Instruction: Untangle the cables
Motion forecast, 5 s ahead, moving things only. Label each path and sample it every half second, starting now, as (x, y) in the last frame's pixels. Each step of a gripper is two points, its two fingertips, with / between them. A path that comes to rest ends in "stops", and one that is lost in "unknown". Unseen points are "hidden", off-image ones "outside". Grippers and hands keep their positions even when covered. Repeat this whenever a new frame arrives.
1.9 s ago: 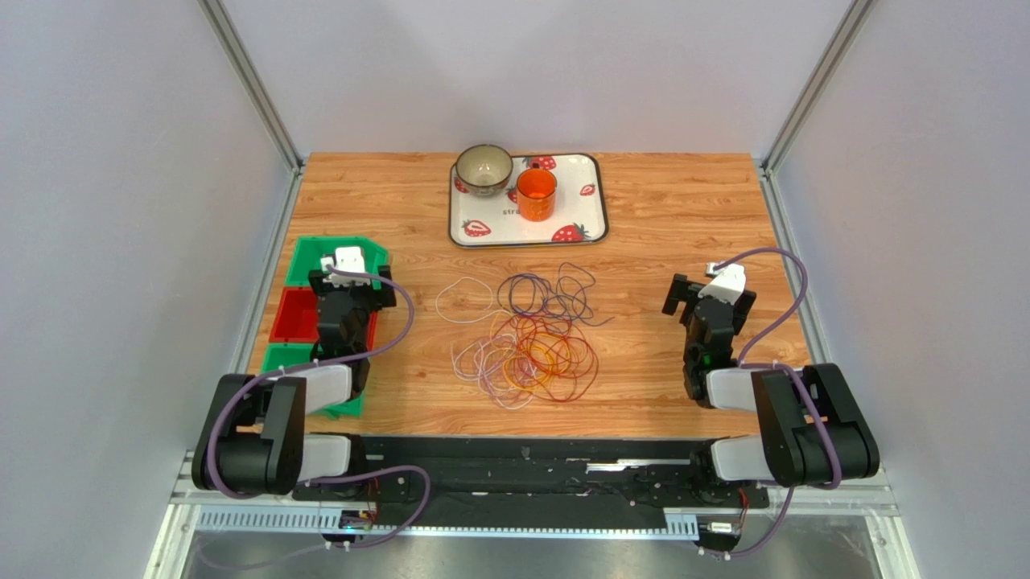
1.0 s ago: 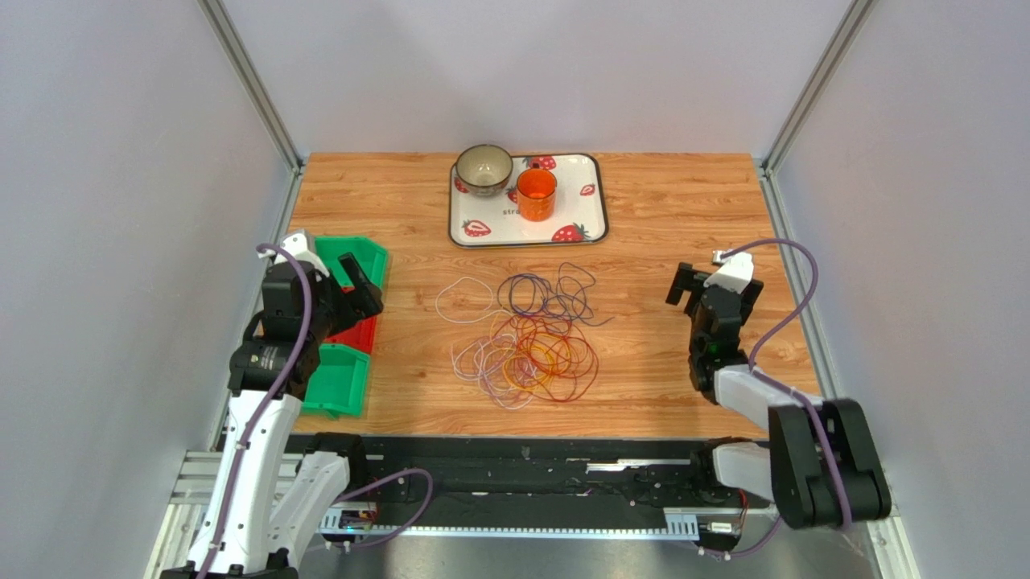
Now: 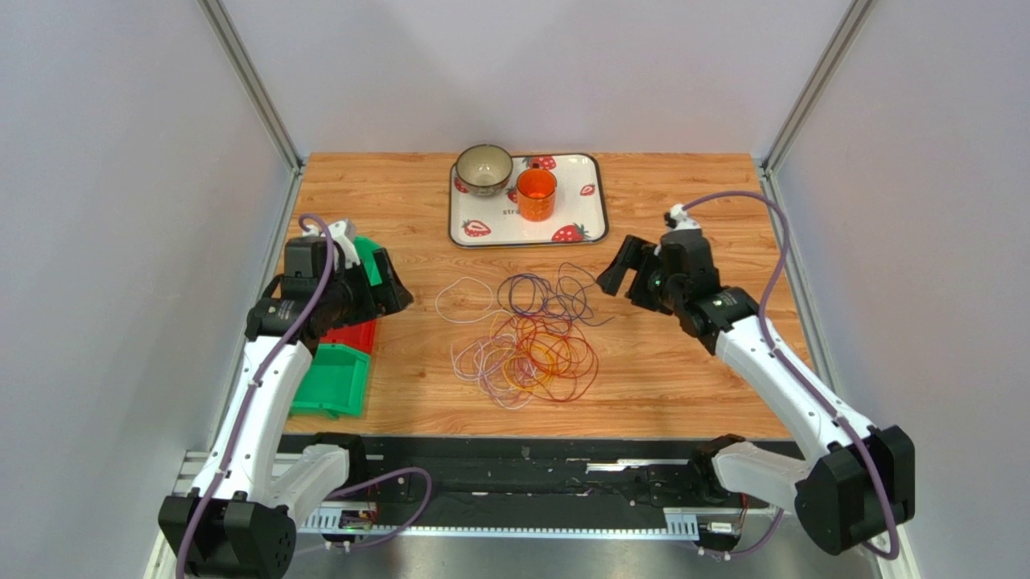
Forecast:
thin pink cable: (496, 360) (496, 360) (496, 360) (496, 360) (496, 360) (494, 354) (480, 313) (464, 259) (451, 239) (445, 228) (432, 231)
robot's left gripper: (370, 311)/(411, 298) (369, 306)/(409, 295) (437, 316)/(465, 315) (453, 346)/(475, 346) (457, 355)/(478, 355) (474, 360)/(474, 360) (483, 241)/(483, 241) (445, 173)/(445, 173) (408, 172)/(408, 172) (410, 184)/(410, 184) (387, 194)/(387, 194)
robot's right gripper: (600, 279)/(637, 291) (567, 307)/(605, 314) (573, 315)/(612, 322) (575, 321)/(614, 327) (574, 324)/(612, 329) (573, 325)/(611, 330) (573, 327)/(610, 332) (572, 323)/(608, 328) (550, 327)/(582, 322) (472, 330)/(499, 312) (454, 319)/(458, 316)

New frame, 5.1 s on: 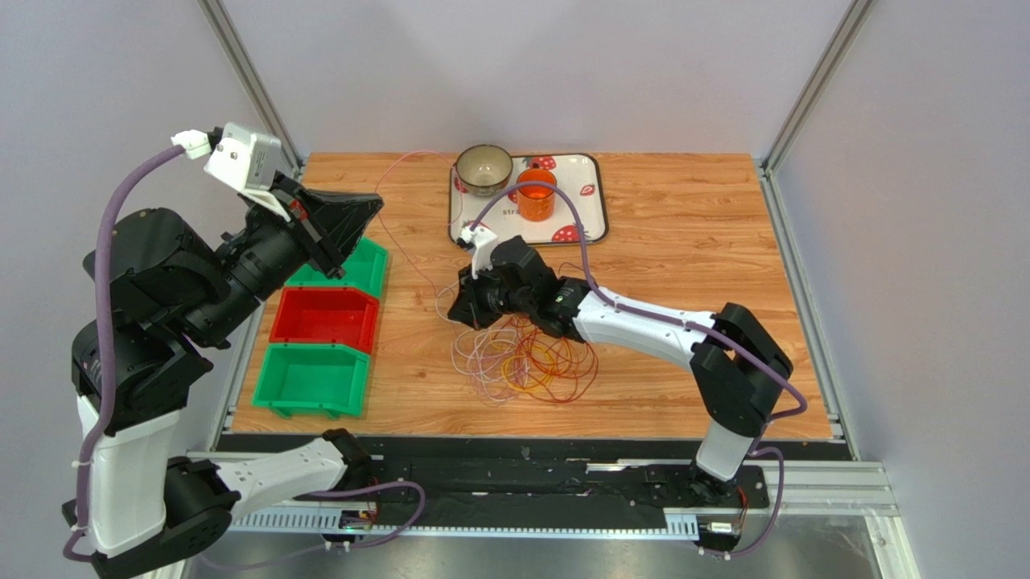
thin pink cable: (428, 233) (417, 275) (452, 247) (455, 259) (397, 265) (359, 239) (327, 219) (319, 231) (322, 250) (326, 256) (329, 258)
thin pink cable: (497, 365) (489, 358) (478, 371) (478, 379) stops
robot's left gripper: (384, 196)/(384, 196) (358, 223)/(358, 223) (392, 261)/(392, 261) (428, 285)/(428, 285) (354, 277)/(354, 277) (340, 251)/(340, 251) (298, 213)/(298, 213) (289, 200)/(289, 200) (298, 219)/(298, 219) (296, 226)/(296, 226) (312, 239)/(312, 239)
robot's right gripper: (451, 313)/(451, 313) (436, 247)/(436, 247) (447, 138)/(447, 138) (461, 158)/(461, 158) (393, 217)/(393, 217) (345, 214)/(345, 214) (316, 190)/(316, 190) (316, 201)/(316, 201) (325, 229)/(340, 220) (369, 243)/(389, 233) (489, 269)/(509, 263)

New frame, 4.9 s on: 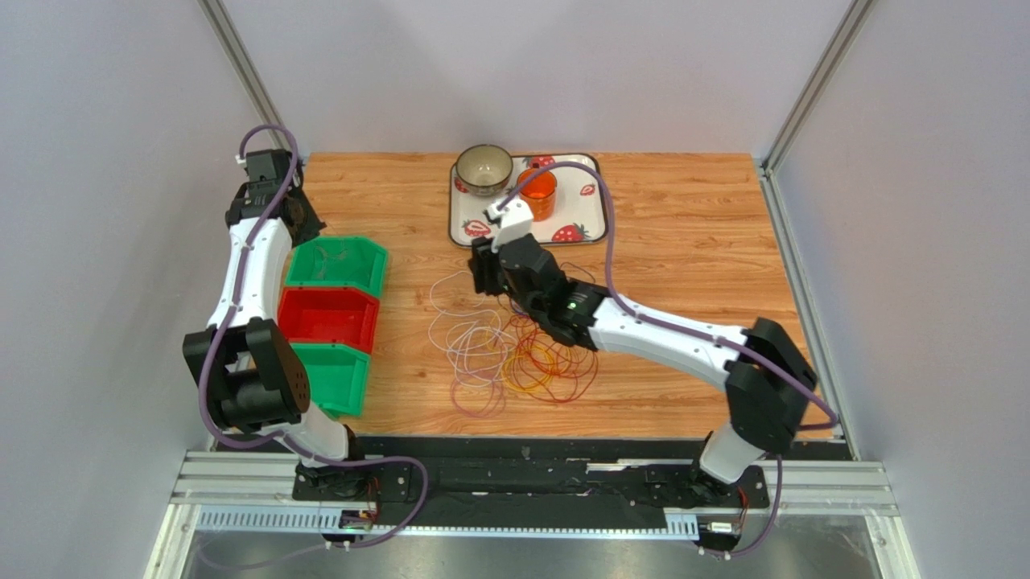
thin pink cable: (478, 383) (478, 383) (478, 383) (478, 383) (478, 383) (478, 383) (478, 382) (476, 371) (447, 276) (408, 233) (372, 214)
robot's left gripper: (310, 236)/(310, 236) (307, 255)/(332, 242) (317, 247)/(347, 234) (383, 316)/(410, 310) (422, 365)/(446, 361) (428, 389)/(449, 385) (440, 391)/(455, 389) (453, 383)/(453, 383) (405, 229)/(405, 229) (381, 231)/(381, 231) (340, 210)/(340, 210)
robot's right gripper: (471, 260)/(490, 254) (549, 290)/(572, 287) (579, 304)/(605, 303) (601, 310)/(627, 313) (609, 315)/(634, 319) (613, 318)/(635, 322) (609, 321)/(630, 325) stops

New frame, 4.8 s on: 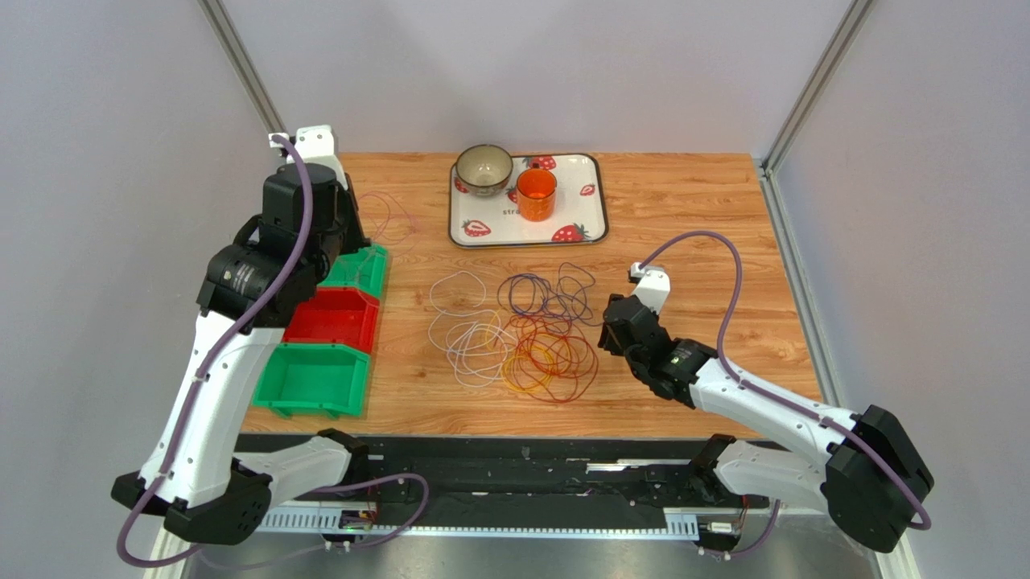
thin pink cable: (380, 220) (359, 204) (341, 197) (332, 213) (325, 243) (326, 254) (329, 258) (331, 262) stops
robot's left gripper: (353, 218)/(353, 218) (330, 199)/(330, 199) (311, 193)/(311, 193) (304, 203)/(304, 203) (291, 228)/(291, 228) (290, 237)/(290, 237) (297, 246)/(297, 246) (300, 250)/(305, 248) (293, 245)/(319, 234) (325, 232)/(362, 221) (376, 279)/(415, 273)
robot's right gripper: (606, 325)/(623, 327) (606, 325)/(623, 327) (606, 325)/(622, 327) (604, 325)/(620, 326) (600, 324)/(615, 325) (594, 326)/(610, 326) (594, 324)/(610, 324) (595, 321)/(611, 321) (596, 320)/(612, 321) (591, 320)/(616, 322) (583, 320)/(625, 323)

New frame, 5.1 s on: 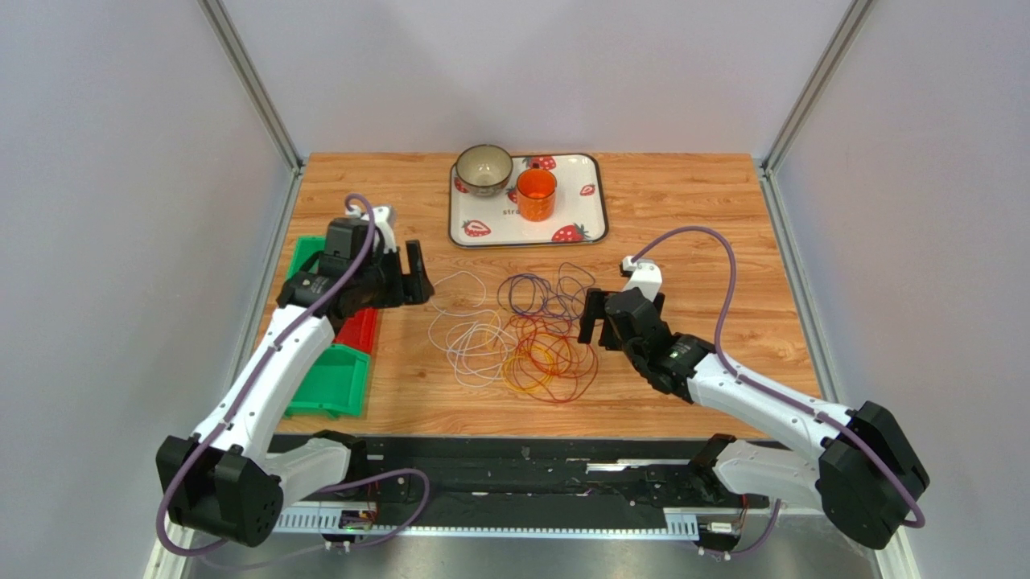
yellow cable: (538, 362) (538, 362) (538, 362) (538, 362) (538, 360) (534, 346) (506, 305) (456, 231) (455, 254) (448, 255) (439, 249)
robot's left gripper: (396, 294)/(433, 291) (438, 328)/(470, 330) (475, 313)/(500, 315) (495, 317)/(504, 318) (508, 308)/(508, 308) (493, 271)/(493, 271) (458, 226)/(458, 226) (384, 114)/(384, 114) (414, 174)/(414, 174) (416, 173)/(416, 173) (405, 172)/(405, 172)
robot's right gripper: (583, 320)/(625, 323) (583, 320)/(625, 323) (584, 320)/(625, 323) (584, 320)/(625, 322) (584, 320)/(625, 323) (584, 320)/(624, 323) (585, 326)/(624, 330) (589, 330)/(628, 334) (591, 329)/(630, 334) (591, 325)/(630, 329) (564, 320)/(604, 312)

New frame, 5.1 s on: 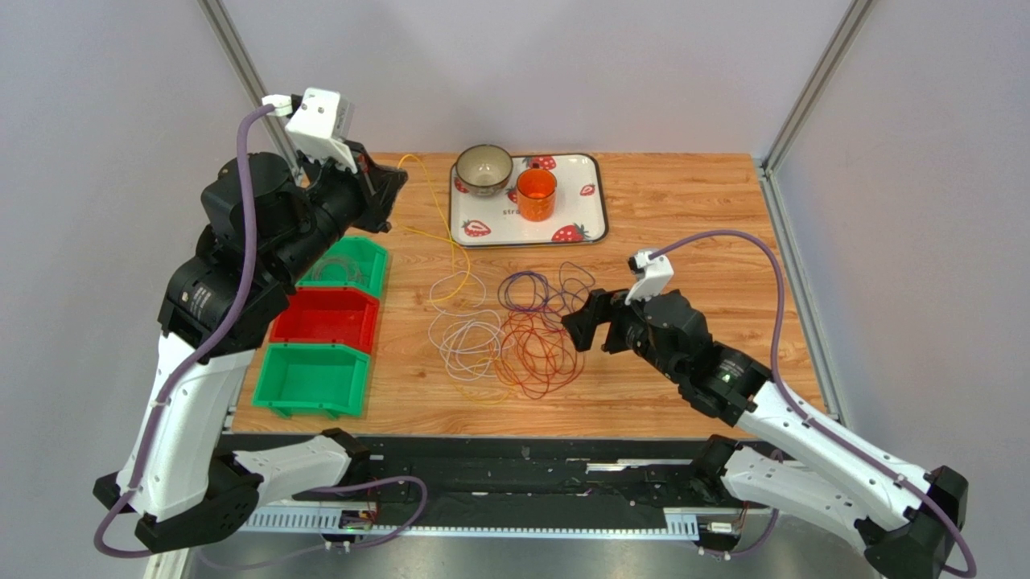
yellow cable: (438, 248) (426, 241) (421, 241) (417, 238) (414, 236) (425, 241) (475, 256) (500, 261) (510, 322) (521, 328) (525, 322)
robot's left gripper: (405, 172)/(405, 172) (391, 161)/(391, 161) (381, 161)/(381, 161) (375, 152)/(375, 152) (375, 150)/(375, 150) (358, 151)/(358, 151) (341, 232)/(341, 232) (439, 283)/(439, 283) (467, 319)/(467, 319) (462, 324)/(485, 328) (462, 310)/(485, 320)
robot's right gripper: (564, 320)/(604, 312) (493, 349)/(533, 329) (437, 330)/(475, 314) (424, 324)/(454, 315) (423, 315)/(433, 312) (428, 308)/(428, 308) (455, 219)/(455, 219) (451, 228)/(451, 228) (466, 258)/(466, 258) (487, 259)/(487, 259) (494, 252)/(494, 252)

